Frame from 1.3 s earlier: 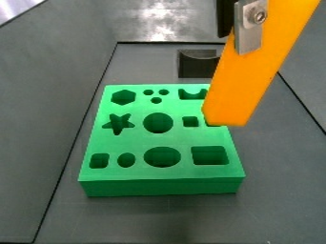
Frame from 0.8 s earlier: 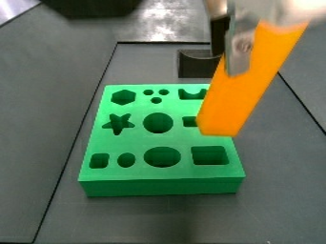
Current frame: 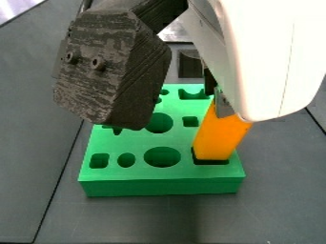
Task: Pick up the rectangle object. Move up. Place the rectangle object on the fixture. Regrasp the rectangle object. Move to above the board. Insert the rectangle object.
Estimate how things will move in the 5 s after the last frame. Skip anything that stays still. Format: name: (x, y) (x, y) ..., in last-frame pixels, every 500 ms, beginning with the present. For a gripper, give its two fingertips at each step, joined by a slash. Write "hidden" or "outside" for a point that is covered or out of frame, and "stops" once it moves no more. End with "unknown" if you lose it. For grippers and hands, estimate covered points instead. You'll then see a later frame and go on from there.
orange rectangular block: (233, 114) (232, 120) (233, 121) (230, 118) (226, 116) (230, 119) (234, 124) (233, 124) (235, 123) (236, 127) (248, 127)
gripper: (225, 114)/(214, 95) (223, 122)/(213, 103) (227, 122)/(219, 103) (208, 118)/(203, 98) (210, 117)/(202, 98) (226, 121)/(215, 102) (225, 126)/(215, 106) (223, 122)/(213, 101) (223, 121)/(214, 100) (216, 127)/(210, 105) (244, 127)/(233, 105)

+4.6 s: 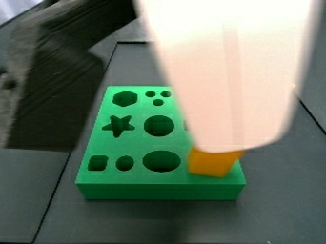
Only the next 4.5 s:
orange rectangular block: (236, 128) (251, 126) (234, 122) (216, 118) (218, 117) (229, 118) (230, 116) (232, 128) (223, 134) (209, 131)
green board with shaped holes: (161, 141) (161, 141) (161, 141) (161, 141) (161, 141) (161, 141) (161, 141) (165, 142) (160, 138) (151, 131)
gripper: (219, 128)/(212, 106) (244, 124)/(233, 103) (221, 119)/(213, 100) (204, 126)/(198, 106) (188, 125)/(185, 105) (210, 124)/(204, 104) (211, 123)/(203, 104) (221, 131)/(211, 112) (204, 142)/(199, 122) (188, 141)/(186, 122)

